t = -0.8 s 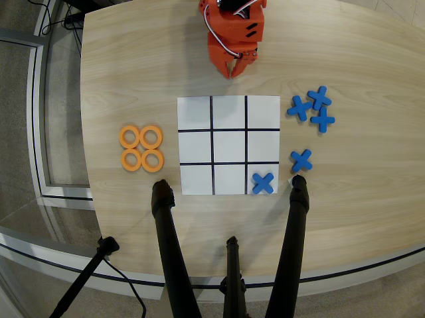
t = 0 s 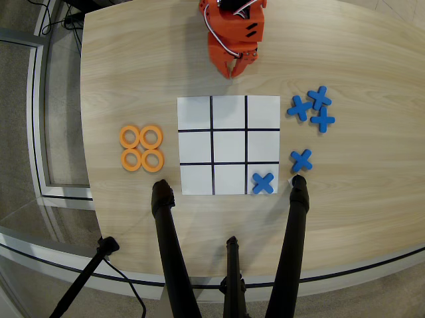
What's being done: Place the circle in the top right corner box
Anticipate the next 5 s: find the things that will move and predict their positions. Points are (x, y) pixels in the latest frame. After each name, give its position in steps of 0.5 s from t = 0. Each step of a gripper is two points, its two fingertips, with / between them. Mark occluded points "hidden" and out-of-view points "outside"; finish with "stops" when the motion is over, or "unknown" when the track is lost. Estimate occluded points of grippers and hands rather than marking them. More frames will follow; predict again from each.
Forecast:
orange ring: (151, 136) (151, 136) (151, 136) hidden hidden hidden hidden (151, 135) (152, 118) (145, 93) hidden
gripper: (227, 74)/(227, 74) (217, 68)/(220, 68) (176, 120)/(186, 123) (159, 142)/(170, 147) (154, 143)/(164, 147) (154, 140)/(164, 145) (154, 139)/(164, 143) (155, 132)/(165, 137) (160, 112)/(170, 116) (146, 88)/(155, 91) (155, 87)/(157, 88)

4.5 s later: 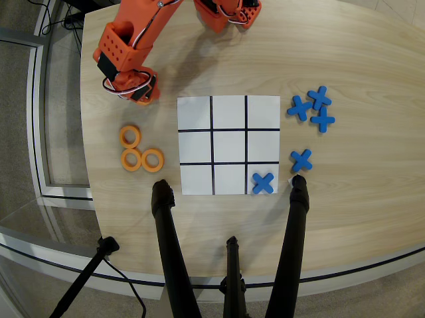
orange ring: (145, 93) hidden hidden hidden hidden hidden hidden hidden hidden (196, 178) (196, 178)
gripper: (146, 88)/(155, 91) (155, 87)/(157, 88) (215, 131)/(217, 132) (206, 174)/(208, 175) (205, 176)/(207, 177) (205, 180)/(206, 181) (204, 182)/(206, 183) (203, 182)/(210, 185) (205, 151)/(214, 154) (228, 66)/(236, 66) (224, 74)/(224, 74)

